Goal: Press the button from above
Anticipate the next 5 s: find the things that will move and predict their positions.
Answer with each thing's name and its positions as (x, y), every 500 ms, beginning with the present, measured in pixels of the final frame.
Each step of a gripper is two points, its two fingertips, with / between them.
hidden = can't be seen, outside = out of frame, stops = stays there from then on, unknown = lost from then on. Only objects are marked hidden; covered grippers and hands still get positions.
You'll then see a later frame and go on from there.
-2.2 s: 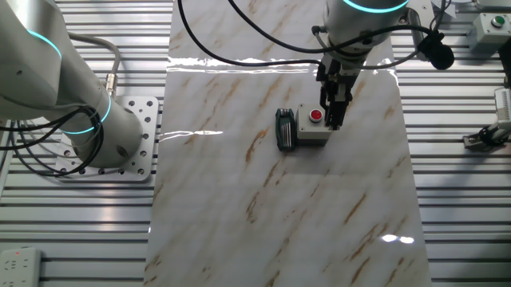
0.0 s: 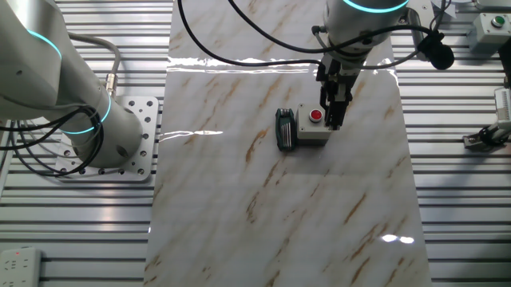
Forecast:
gripper: (325, 82)/(328, 124) (326, 83)/(327, 123) (328, 91)/(323, 117) (327, 97)/(324, 113) (327, 98)/(325, 115) (329, 102)/(328, 126) (326, 109)/(326, 132) (322, 114)/(323, 138) stops

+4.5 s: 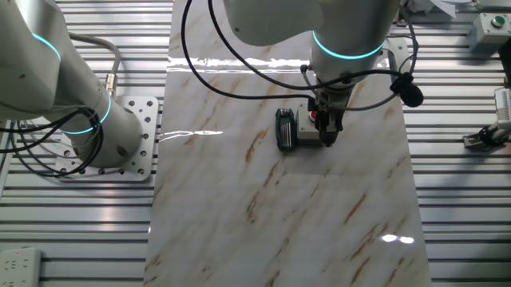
gripper: (322, 116)/(324, 140) (322, 115)/(324, 138) (319, 115)/(321, 139) (317, 115)/(319, 139) (317, 116)/(319, 140) (317, 117)/(318, 141) (317, 116)/(319, 140) (319, 106)/(321, 130) (318, 98)/(320, 124) (320, 88)/(322, 115) (327, 82)/(329, 110)

